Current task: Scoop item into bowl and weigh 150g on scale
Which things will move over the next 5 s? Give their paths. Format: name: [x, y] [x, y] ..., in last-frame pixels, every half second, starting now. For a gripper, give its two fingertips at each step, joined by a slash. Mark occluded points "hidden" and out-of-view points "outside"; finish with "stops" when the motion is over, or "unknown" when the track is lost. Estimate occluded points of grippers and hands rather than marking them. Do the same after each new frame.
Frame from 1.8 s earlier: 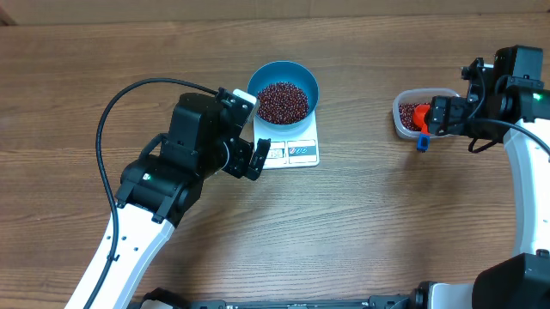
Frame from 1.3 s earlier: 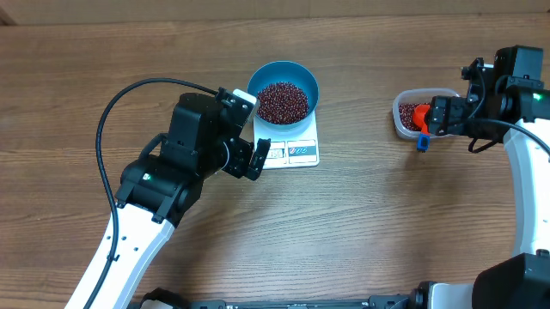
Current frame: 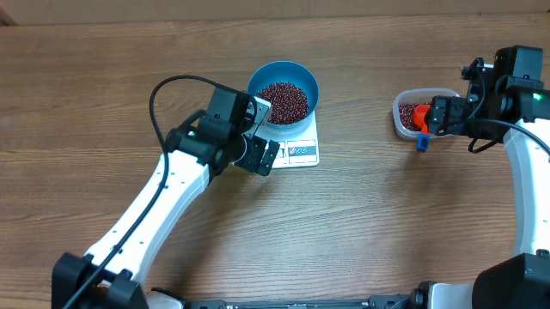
robot's left gripper: [236, 137]/[274, 154] [244, 139]/[283, 151] [244, 148]/[286, 155] [248, 156]/[289, 161] [249, 156]/[290, 162] [246, 157]/[287, 165] [226, 160]/[268, 173] [197, 160]/[240, 174] [176, 172]/[220, 182] [167, 178]/[213, 186] [166, 178]/[212, 186]

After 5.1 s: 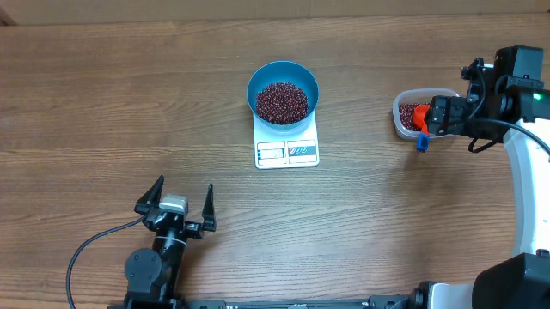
robot's left gripper: [164, 178]/[210, 185] [153, 179]/[200, 183] stops
robot's right gripper: [427, 119]/[473, 124] [427, 119]/[473, 124] [427, 119]/[473, 123] [427, 119]/[473, 124] [430, 103]/[476, 107] [426, 64]/[477, 61] [408, 129]/[451, 125] [398, 162]/[438, 157] [394, 170]/[433, 168] [388, 176]/[431, 169] [379, 181]/[423, 168]

